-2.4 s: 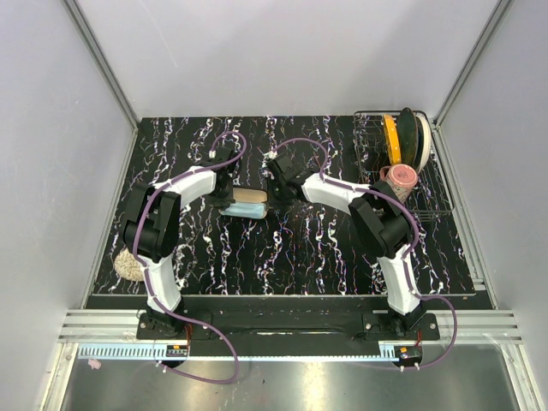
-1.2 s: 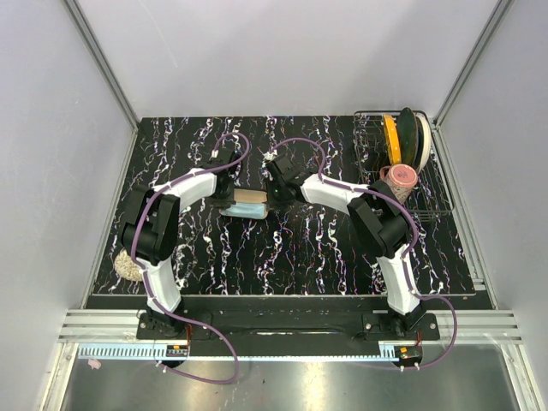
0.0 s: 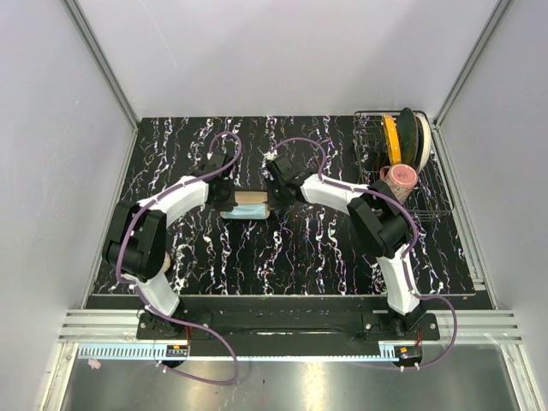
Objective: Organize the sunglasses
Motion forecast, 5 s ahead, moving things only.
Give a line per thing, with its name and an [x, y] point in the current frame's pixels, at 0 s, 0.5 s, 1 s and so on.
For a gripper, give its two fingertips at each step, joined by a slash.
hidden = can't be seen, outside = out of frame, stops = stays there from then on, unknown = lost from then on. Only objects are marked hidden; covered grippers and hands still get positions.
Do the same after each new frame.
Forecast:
robot's right gripper: [270, 208]/[270, 208] [271, 209]/[271, 209] [271, 209]/[271, 209] [271, 208]/[271, 208] [270, 208]/[276, 207] [263, 197]/[266, 197] [260, 214]/[260, 214] [264, 214]/[264, 214] [260, 207]/[260, 207] stops

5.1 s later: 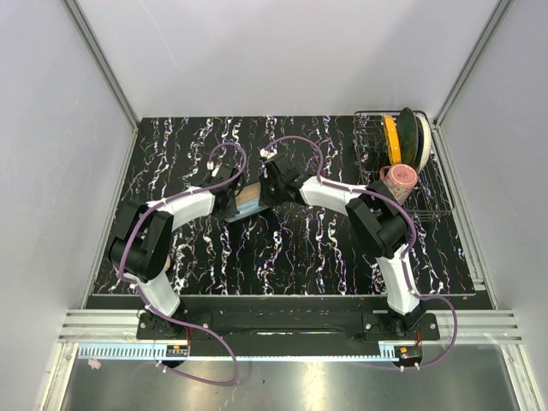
robot's left gripper: [228, 215]/[228, 215] [228, 214]/[228, 214] [227, 215]/[228, 214] [227, 215]/[229, 214] [226, 214]/[229, 214] [230, 208]/[233, 207] [241, 215]/[244, 215] [235, 214]/[238, 213] [225, 213]/[229, 211] [237, 204]/[240, 203] [236, 212]/[238, 211]
robot's right gripper: [261, 204]/[261, 204] [263, 204]/[263, 204] [262, 191]/[264, 191] [256, 200]/[260, 199] [260, 208]/[264, 207] stops

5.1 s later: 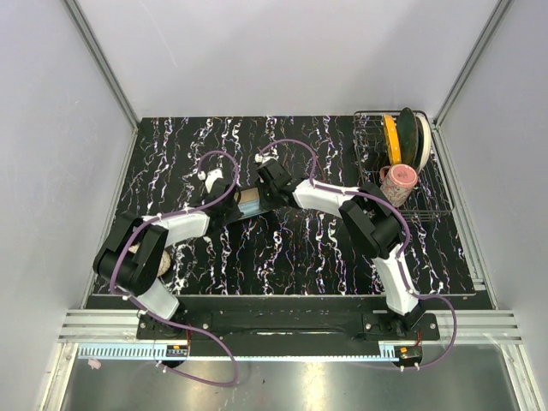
robot's left gripper: [235, 212]/[237, 212] [225, 211]/[229, 209] [226, 206]/[231, 203] [234, 210]/[237, 208] [229, 210]/[232, 208] [221, 204]/[225, 201] [230, 211]/[234, 209] [232, 213]/[237, 210] [231, 198]/[240, 195] [227, 196]/[238, 193] [222, 192]/[234, 188]
robot's right gripper: [262, 207]/[264, 207] [262, 207]/[264, 207] [262, 207]/[264, 207] [263, 207]/[264, 207] [263, 207]/[264, 207] [263, 207]/[264, 207] [264, 206]/[266, 206] [269, 204]/[271, 204] [268, 196]/[274, 195] [286, 173]/[300, 172] [319, 164]/[337, 165]

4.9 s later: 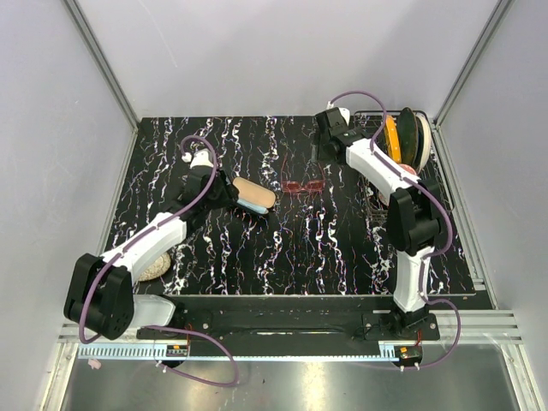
pink sunglasses: [303, 179] [303, 179] [304, 179] [301, 172] [278, 141] [257, 153] [260, 164] [266, 153] [274, 166] [273, 169] [272, 170]
robot's left gripper: [224, 194]/[237, 190] [221, 191]/[233, 186] [221, 188]/[233, 184] [223, 178]/[235, 176] [251, 149]/[254, 156] [250, 163]/[246, 175] [260, 170]/[254, 178] [245, 155]/[250, 171] [236, 154]/[247, 152] [260, 166]/[265, 164] [267, 166]/[270, 164]
robot's right gripper: [318, 160]/[336, 161] [318, 176]/[332, 176] [325, 180]/[326, 180] [321, 173]/[321, 173] [299, 136]/[299, 136] [267, 146]/[267, 146] [256, 142]/[256, 142] [270, 127]/[270, 127] [277, 130]/[277, 130] [274, 128]/[274, 128] [270, 130]/[270, 130]

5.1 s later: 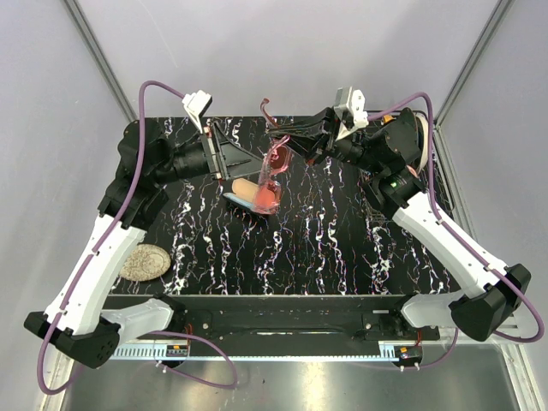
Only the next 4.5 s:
pink sunglasses: [271, 170] [272, 170] [279, 174] [275, 169] [271, 163] [267, 159] [265, 162] [260, 165] [248, 169] [236, 172]
robot's left gripper: [267, 166]/[270, 164] [275, 174]/[276, 173] [277, 175]/[277, 174] [268, 170]/[268, 170] [265, 163]/[266, 163] [264, 160]/[265, 160] [261, 160]/[261, 160] [261, 165]/[261, 165] [262, 161]/[263, 161] [238, 168]/[238, 167]
robot's right gripper: [270, 129]/[270, 129] [269, 128]/[269, 128] [272, 133]/[284, 107] [293, 134]/[315, 103] [291, 125]/[291, 125] [266, 137]/[266, 137] [282, 106]/[282, 106] [263, 131]/[263, 131] [260, 135]/[261, 134] [284, 115]/[300, 111]

